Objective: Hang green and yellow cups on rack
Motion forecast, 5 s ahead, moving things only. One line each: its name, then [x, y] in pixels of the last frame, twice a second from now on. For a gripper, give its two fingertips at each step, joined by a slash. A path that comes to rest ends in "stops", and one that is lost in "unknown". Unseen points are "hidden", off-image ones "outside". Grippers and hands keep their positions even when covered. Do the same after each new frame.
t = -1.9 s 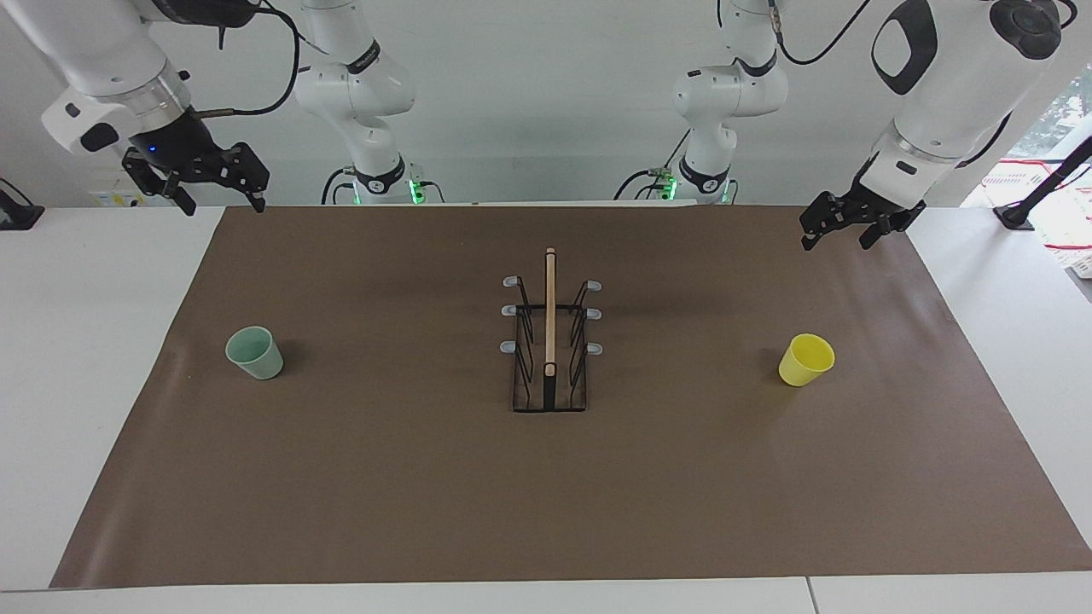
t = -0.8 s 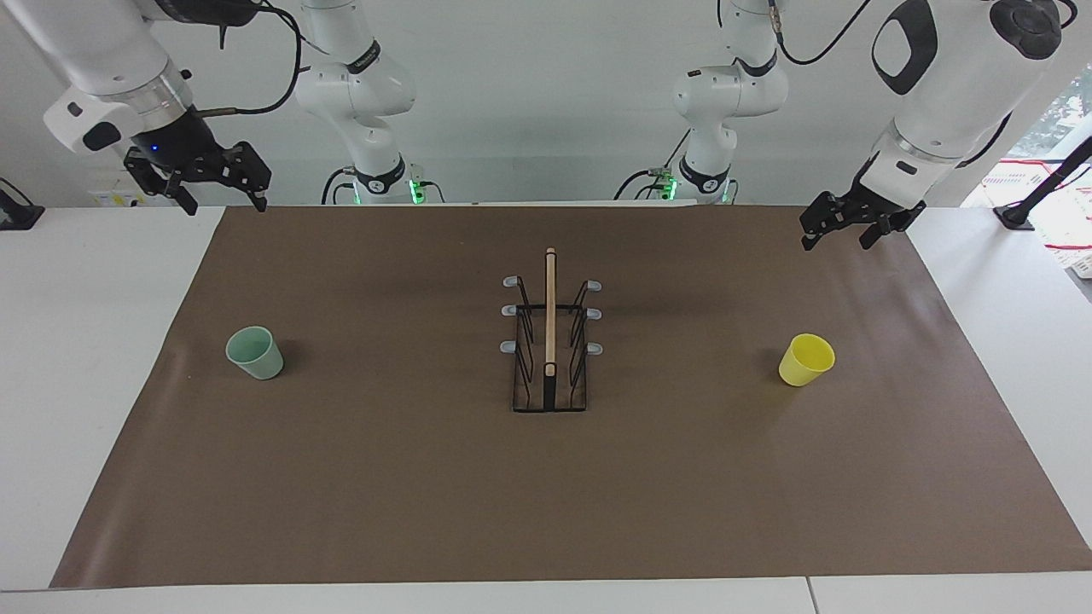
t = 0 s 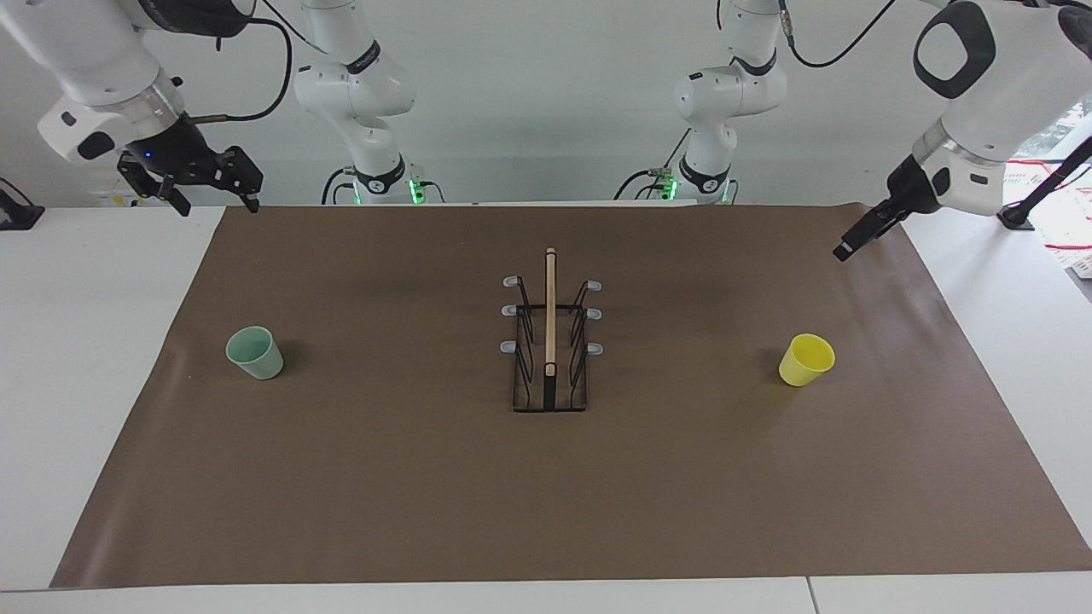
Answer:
yellow cup: [805, 360] [805, 360] [805, 360] [805, 360] [805, 361] [803, 367] [802, 375] [790, 351] [725, 315] [667, 290] [625, 279]
robot's left gripper: [842, 255]/[874, 234] [871, 284]/[864, 252] [863, 343]/[843, 301] [858, 372]/[832, 332] [837, 383]/[806, 345] [817, 399]/[783, 363] [800, 406]/[777, 382] [808, 387]/[787, 363] [750, 348]/[745, 324] [678, 322]/[684, 299] [633, 303]/[644, 282]
robot's right gripper: [188, 210]/[252, 208] [215, 261]/[271, 238] [272, 315]/[293, 271] [305, 349]/[308, 306] [313, 358]/[312, 316] [309, 366]/[305, 325] [293, 372]/[289, 331] [277, 376]/[276, 337] [268, 380]/[267, 341] [250, 378]/[252, 339] [235, 371]/[241, 344]

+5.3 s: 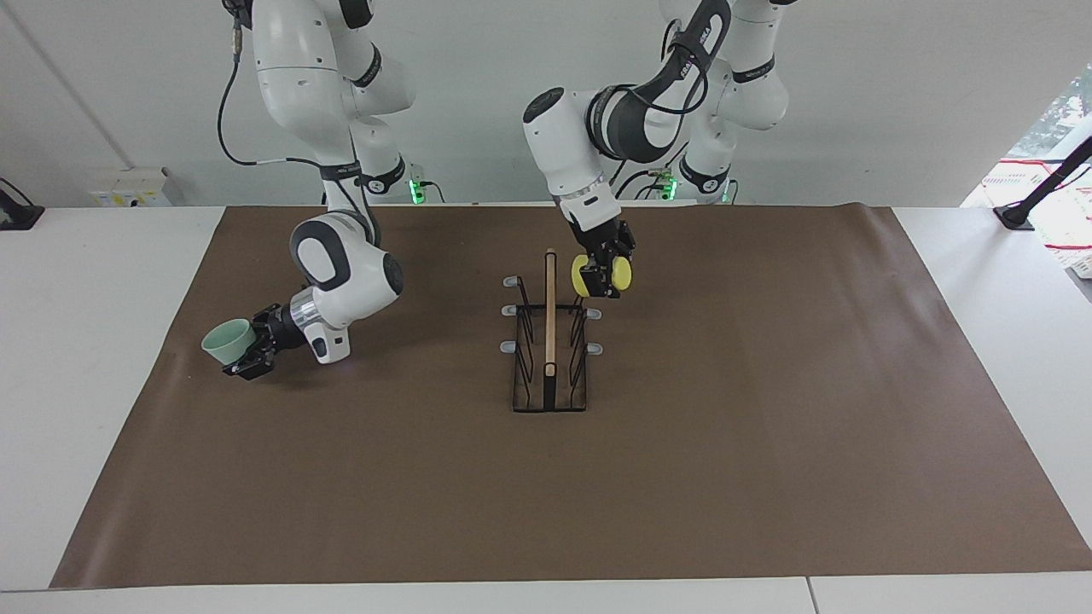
green cup: [230, 343] [219, 329] [260, 322] [335, 289] [391, 259] [465, 241] [487, 253] [500, 269] [513, 279] [521, 282] [517, 288]
yellow cup: [601, 275] [589, 302] stops
robot's left gripper: [618, 302]/[629, 282] [608, 303]/[623, 276] [626, 307]/[647, 275] [694, 320]/[730, 290] [772, 302]/[817, 289] [837, 271]/[886, 262] [841, 249]/[893, 243] stops
robot's right gripper: [225, 372]/[234, 346] [204, 352]/[230, 331] [244, 332]/[278, 315] [322, 303]/[351, 281] [397, 277]/[420, 247] [479, 267]/[493, 230] [517, 265]/[527, 230] [514, 292]/[526, 258] [525, 302]/[537, 270] stops

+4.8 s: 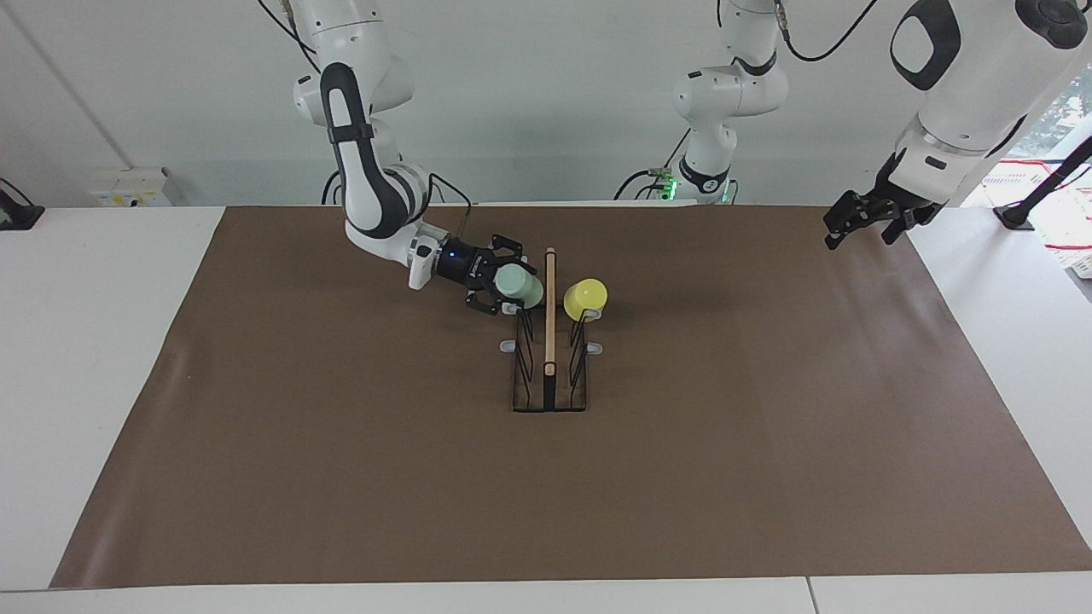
robot's right gripper: [528, 305]/[540, 274] [514, 311]/[532, 267] [424, 313]/[442, 265] [343, 302]/[363, 252] [255, 281]/[300, 240] [236, 234]/[295, 215] [227, 219]/[288, 212] [220, 227]/[282, 223] [210, 224]/[272, 221] [197, 229]/[260, 227] [187, 223]/[250, 222]

